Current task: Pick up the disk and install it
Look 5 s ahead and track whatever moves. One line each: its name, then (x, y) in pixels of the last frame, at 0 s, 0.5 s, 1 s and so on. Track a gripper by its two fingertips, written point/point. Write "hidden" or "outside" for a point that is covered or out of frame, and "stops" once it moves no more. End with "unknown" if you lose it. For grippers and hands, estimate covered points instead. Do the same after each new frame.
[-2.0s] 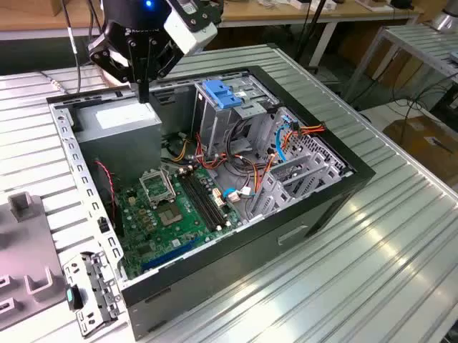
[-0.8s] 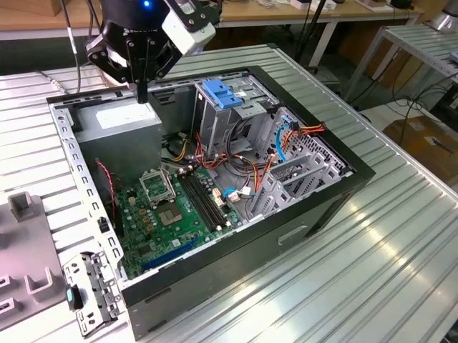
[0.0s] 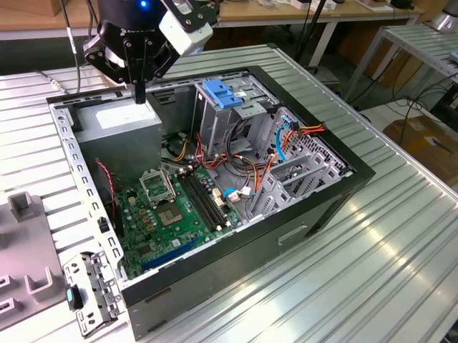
gripper: (141, 102)/(140, 103) (139, 103)/(138, 103) (136, 104)/(135, 104) (129, 105)/(129, 105) (124, 106)/(123, 107) (113, 109)/(112, 109) (104, 111)/(103, 111) (93, 114)/(92, 114) (83, 116)/(82, 116) (74, 118)/(74, 118) (64, 120)/(63, 120)

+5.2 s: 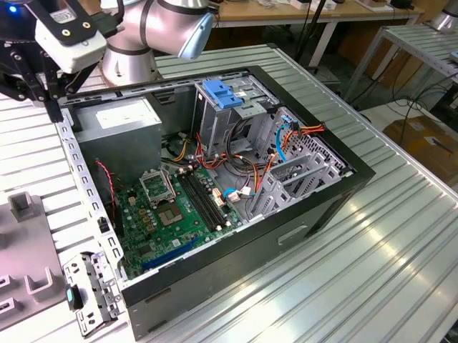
gripper: (59, 121)/(59, 121) (50, 124)/(49, 124) (40, 126)/(40, 126) (31, 128)/(31, 128) (21, 130)/(20, 131) (10, 133)/(10, 133) (10, 133)/(9, 133) (4, 133)/(3, 133) outside outside outside

